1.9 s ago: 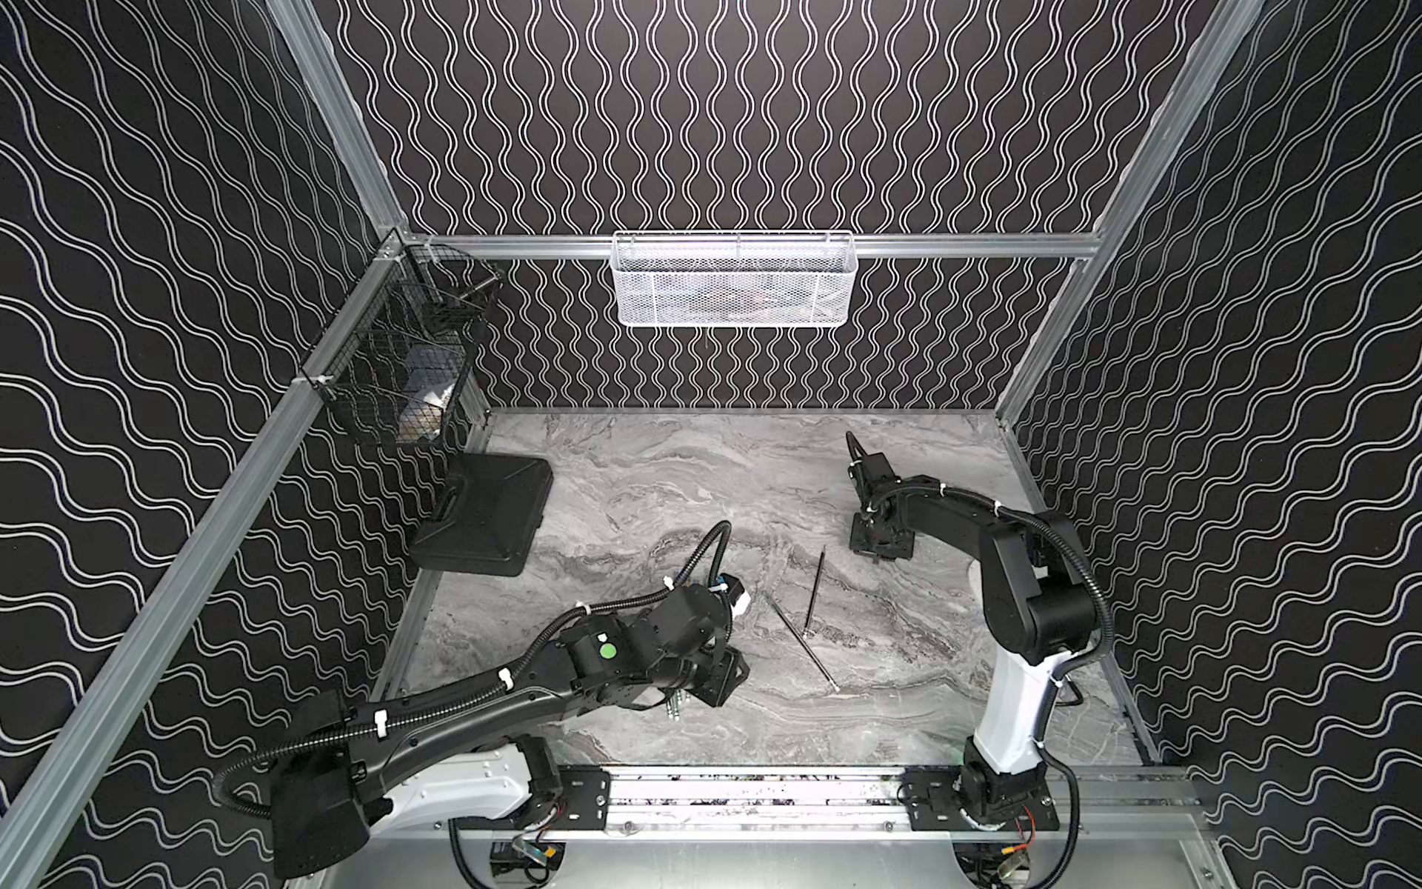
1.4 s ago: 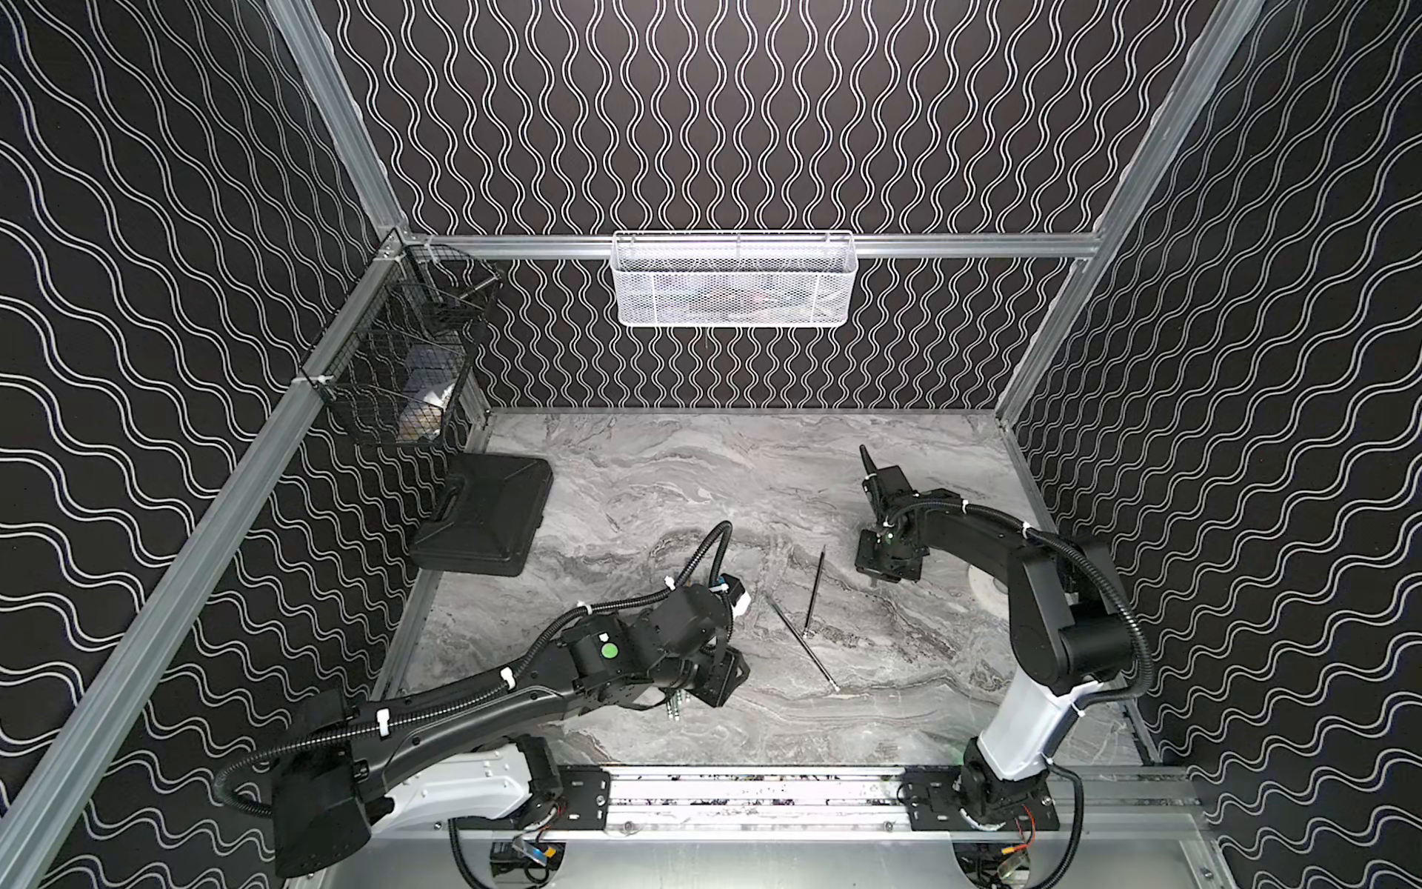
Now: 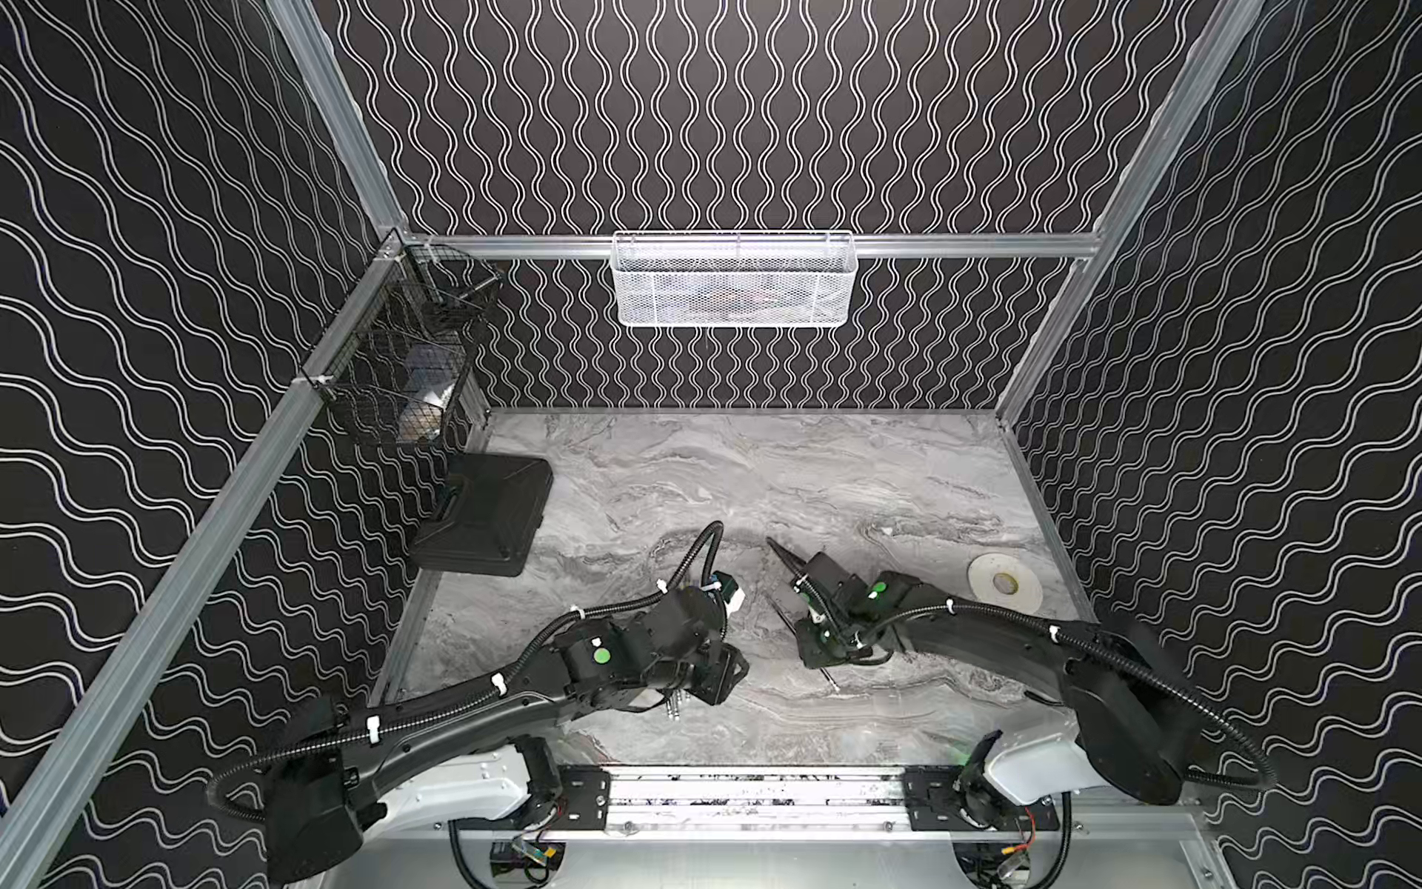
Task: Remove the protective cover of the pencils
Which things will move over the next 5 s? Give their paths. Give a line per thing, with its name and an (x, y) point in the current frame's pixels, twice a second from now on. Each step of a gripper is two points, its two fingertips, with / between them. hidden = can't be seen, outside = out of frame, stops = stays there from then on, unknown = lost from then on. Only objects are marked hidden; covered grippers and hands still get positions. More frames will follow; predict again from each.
dark blue pencil: (802, 645) (787, 642) (771, 639) (755, 636) (744, 621) (736, 608) (739, 604) (738, 610) (736, 622) (743, 635) (748, 645)
clear cap of the blue pencil: (769, 600) (761, 594) (752, 588) (744, 582) (737, 565) (734, 550) (749, 543) (760, 553) (767, 574) (778, 587) (785, 598)
robot's left gripper: (728, 660)/(748, 670) (719, 654)/(739, 664) (703, 647)/(724, 658) (710, 654)/(732, 667) (737, 661)/(754, 674) (738, 659)/(756, 671) (741, 661)/(747, 664) (729, 656)/(732, 658) (705, 675)/(707, 677) (710, 697)/(712, 699) (713, 711)/(715, 714)
robot's right gripper: (804, 653)/(821, 650) (805, 663)/(817, 660) (782, 666)/(783, 666) (757, 648)/(758, 648) (750, 628)/(750, 628) (734, 632)/(735, 633) (731, 630)/(731, 630) (753, 613)/(763, 616) (842, 623)/(859, 624) stops

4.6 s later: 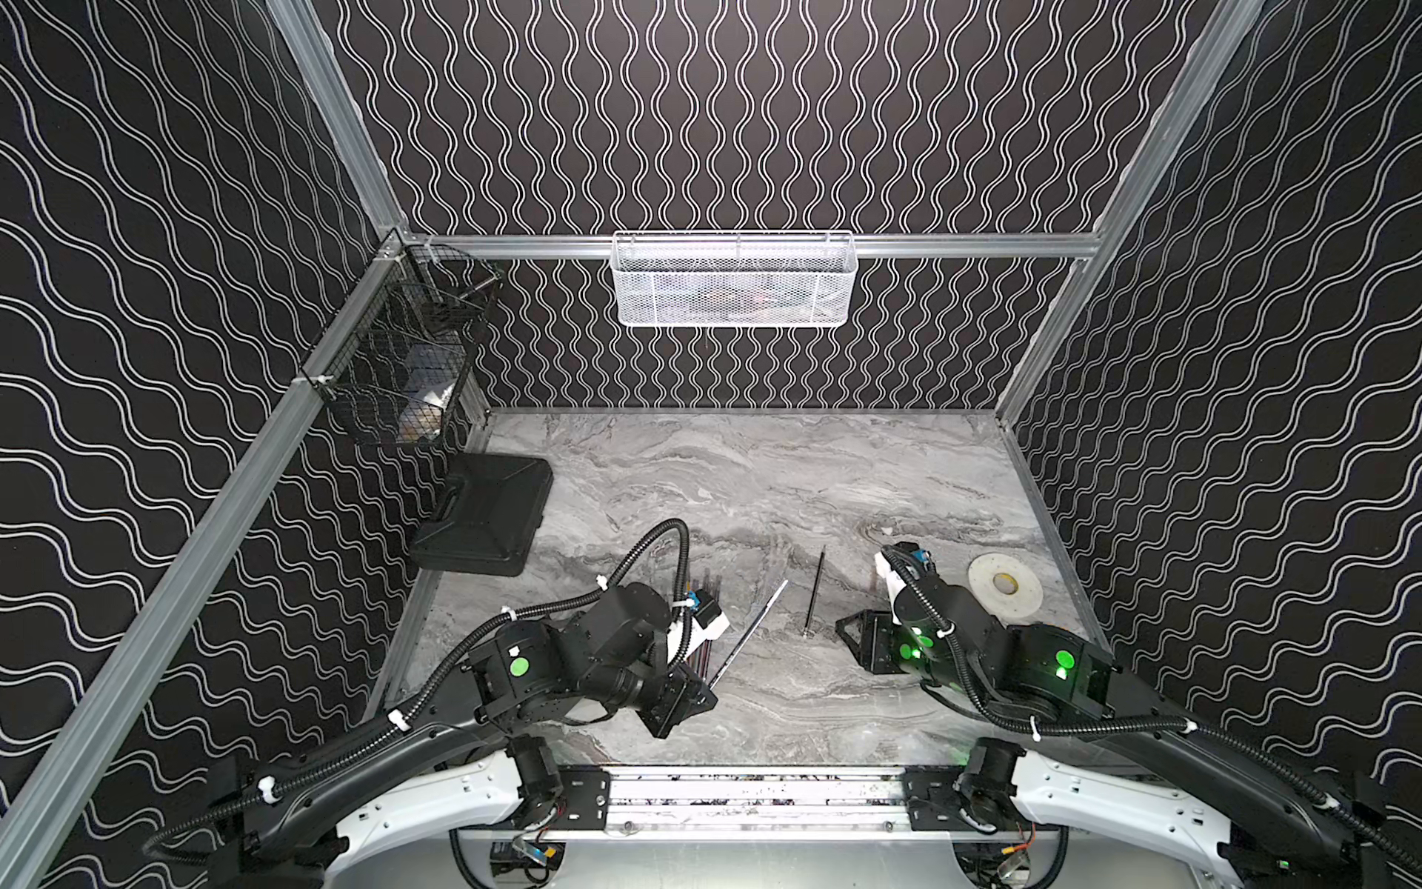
clear cap of the blue pencil: (780, 589) (787, 600) (784, 600) (782, 596) (780, 597) (779, 599) (778, 600) (800, 591) (809, 582) (843, 539) (890, 582)
robot's right gripper: (838, 626)/(858, 626) (831, 623)/(848, 624) (781, 621)/(791, 622) (777, 620)/(784, 620) (780, 609)/(786, 610) (773, 600)/(780, 601) (774, 594)/(777, 595) (806, 577)/(808, 577) (817, 563)/(820, 564) (852, 519)/(854, 520) (902, 565)/(904, 566)

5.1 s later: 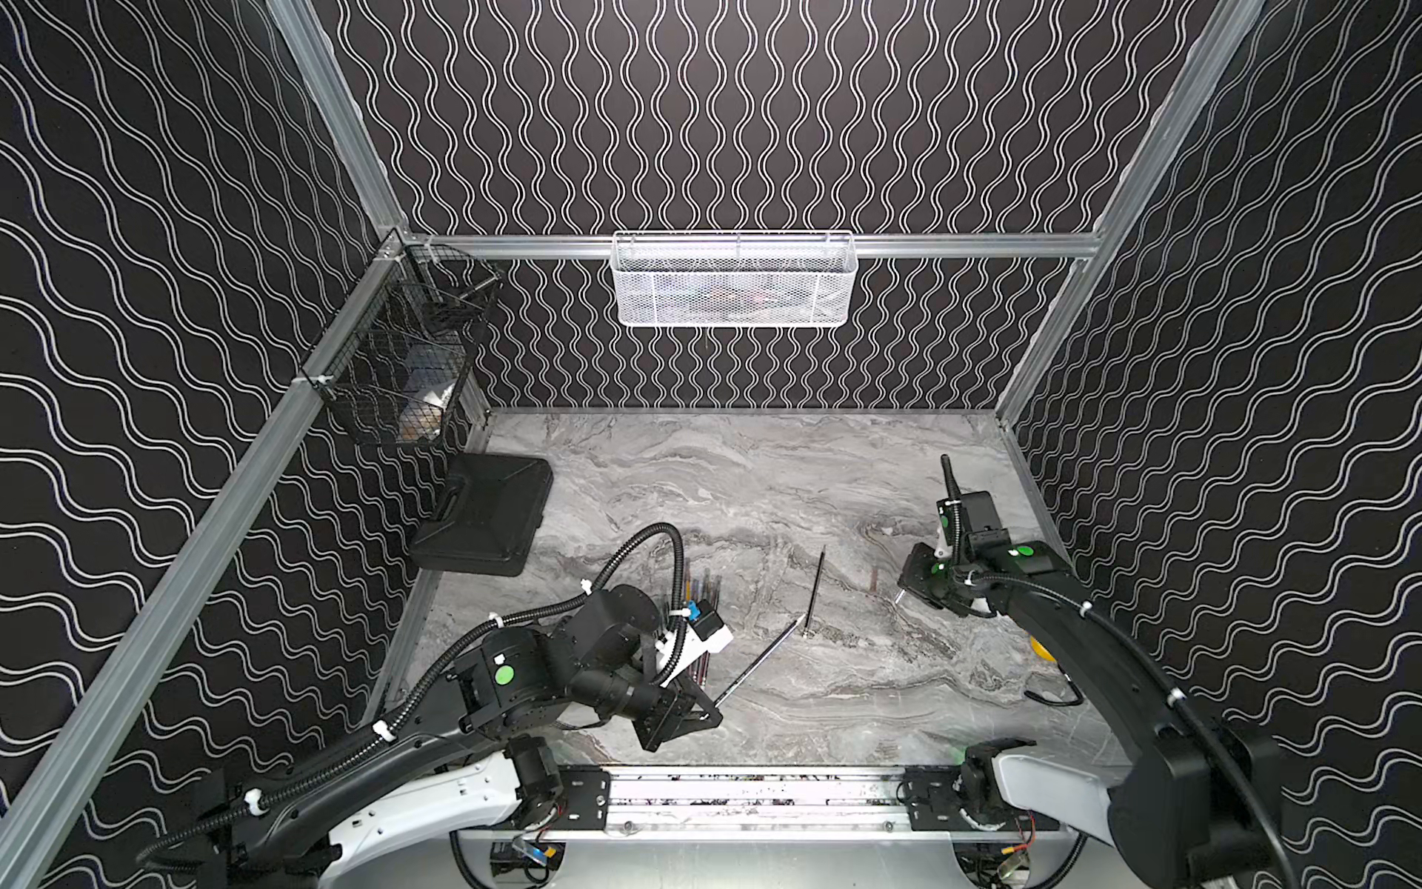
dark blue pencil: (753, 665) (752, 663) (752, 657) (755, 642) (775, 613) (795, 598) (803, 592) stops
robot's left gripper: (718, 717)/(720, 720) (717, 717)/(718, 720) (716, 717)/(718, 720) (731, 690)/(733, 692) (767, 654)/(770, 655) (787, 636)/(790, 636) (795, 626)/(797, 626) (792, 618)/(795, 619) (779, 615)/(790, 616) (739, 604)/(751, 606) (670, 655)/(681, 656)

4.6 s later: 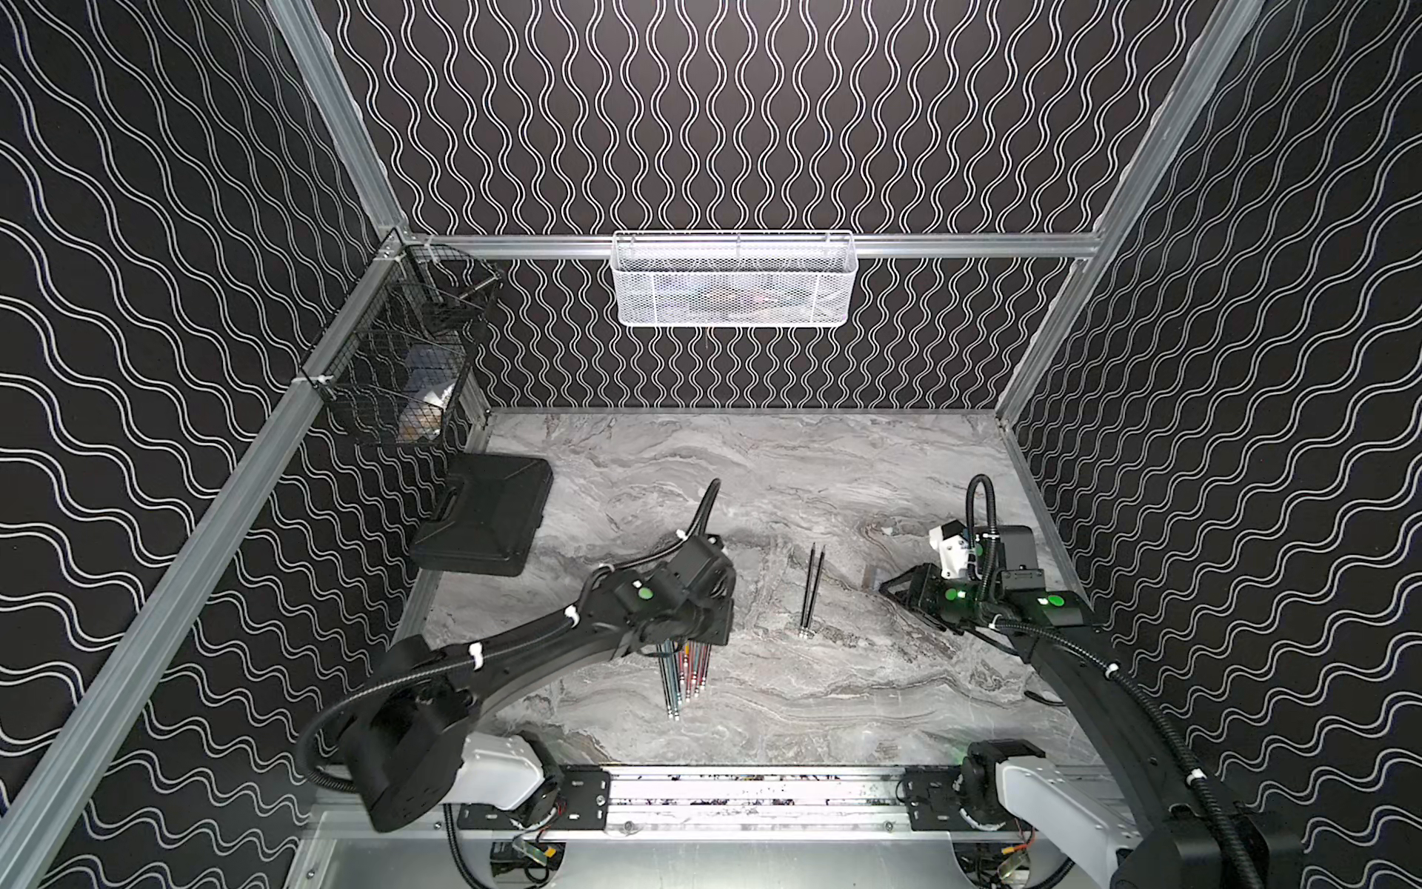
black pencil: (711, 629) (711, 629) (711, 629) (711, 629) (711, 629) (711, 629) (715, 630) (725, 629) (740, 626) (758, 631) (752, 631)
clear cap of the black pencil: hidden hidden (720, 580) (720, 580) (720, 580) hidden hidden hidden hidden (765, 569) (756, 563)
robot's left gripper: (716, 619)/(728, 621) (662, 661)/(672, 661) (649, 679)/(661, 679) (655, 669)/(667, 668) (648, 598)/(662, 599) (629, 619)/(644, 623) (628, 624)/(643, 628) (629, 625)/(644, 629) (649, 632)/(660, 636) (713, 647)/(726, 651) (742, 645)/(754, 648)
robot's right gripper: (882, 588)/(894, 597) (878, 591)/(891, 600) (878, 592)/(890, 600) (874, 592)/(885, 599) (770, 642)/(788, 645) (710, 600)/(722, 603) (716, 607)/(726, 610) (723, 610)/(727, 611) (743, 588)/(745, 589) stops

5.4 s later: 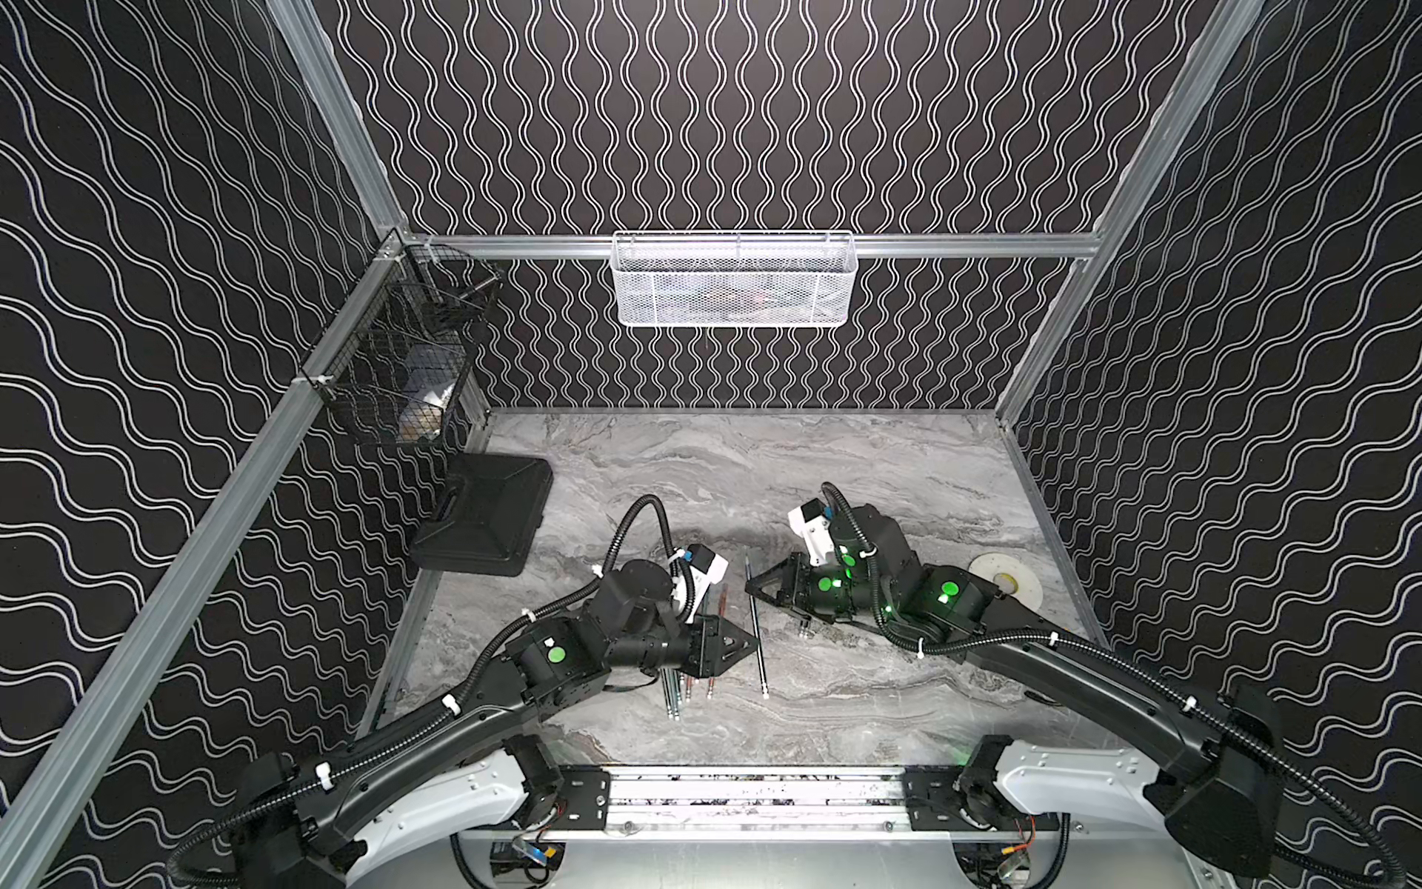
black pencil: (755, 629) (755, 629) (758, 629) (761, 629) (762, 627) (761, 625) (757, 621) (747, 614) (715, 616) (716, 652) (718, 656)
robot's left gripper: (745, 642)/(757, 645) (740, 641)/(755, 645) (724, 638)/(745, 644) (748, 641)/(765, 644) (739, 642)/(761, 646) (760, 635)/(779, 637) (769, 637)/(783, 637) (763, 639)/(765, 639) (708, 659)/(710, 661) (714, 684)/(716, 686) (716, 688)/(718, 690)
robot's right gripper: (748, 588)/(750, 589) (750, 589)/(753, 590) (754, 588)/(756, 589) (751, 590)/(753, 591) (753, 586)/(755, 587) (752, 586)/(754, 587) (749, 580)/(751, 581) (752, 571)/(763, 576) (809, 627)/(822, 630) (782, 629)/(792, 632) (750, 589)/(760, 592)

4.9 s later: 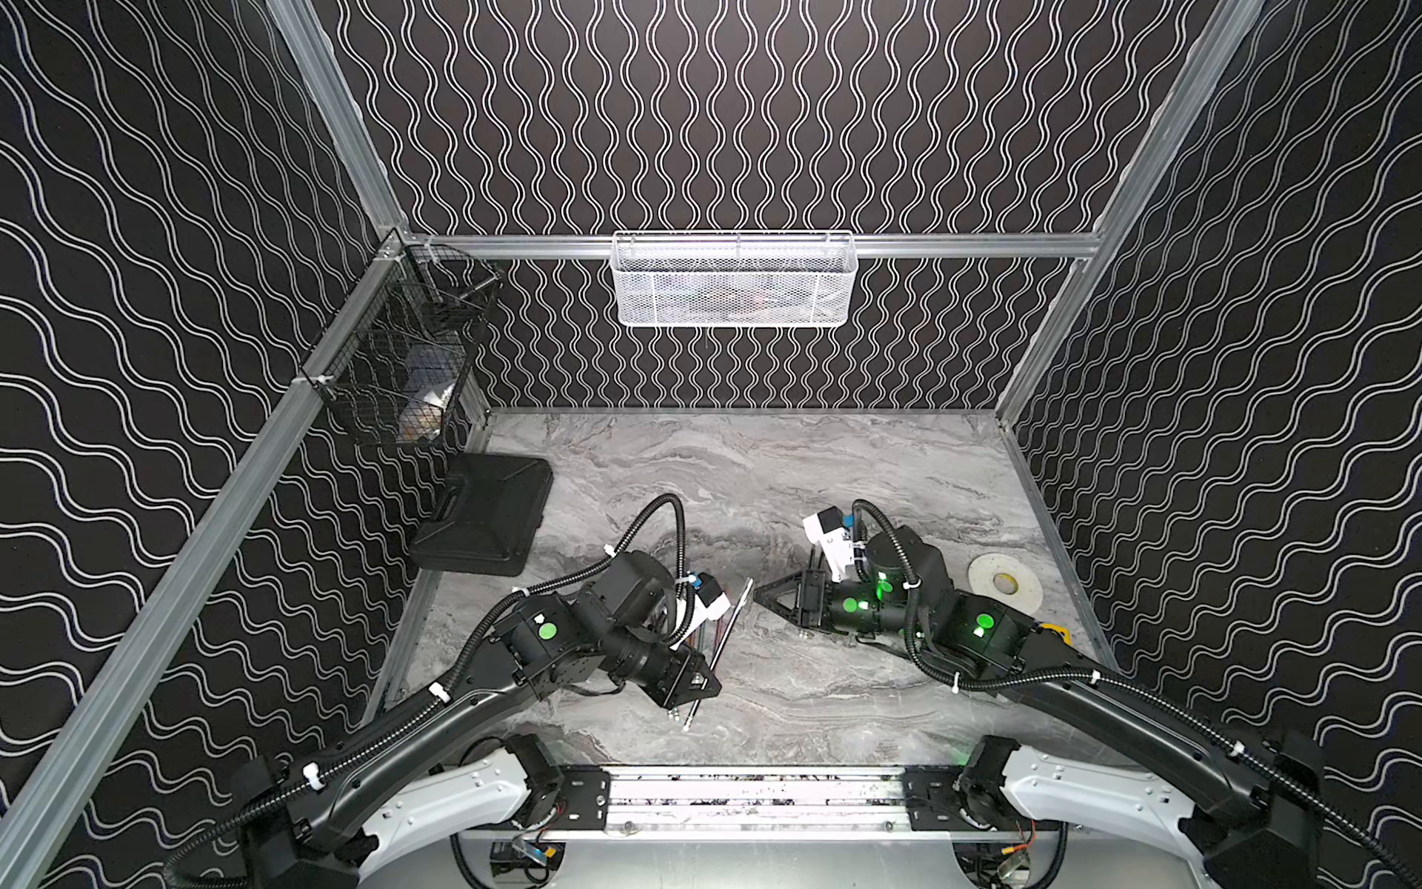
clear cap of the black pencil: (749, 589) (747, 591) (756, 586) (765, 581) (767, 602) (767, 618) (767, 618) (767, 618) (770, 615) (794, 606) (863, 604)
robot's left gripper: (716, 687)/(718, 689) (716, 688)/(718, 690) (718, 688)/(720, 690) (727, 669)/(729, 671) (731, 656)/(734, 658) (722, 690)/(724, 692) (722, 691)/(724, 693) (721, 691)/(723, 693) (718, 693)/(721, 694) (734, 672)/(736, 674) (718, 688)/(721, 690)
robot's right gripper: (755, 596)/(765, 598) (741, 584)/(745, 586) (757, 589)/(759, 590) (767, 568)/(769, 570) (780, 556)/(782, 557) (795, 527)/(805, 538) (764, 617)/(776, 627) (753, 604)/(757, 608) (750, 609)/(753, 612) (786, 578)/(788, 580) (834, 549)/(836, 552)

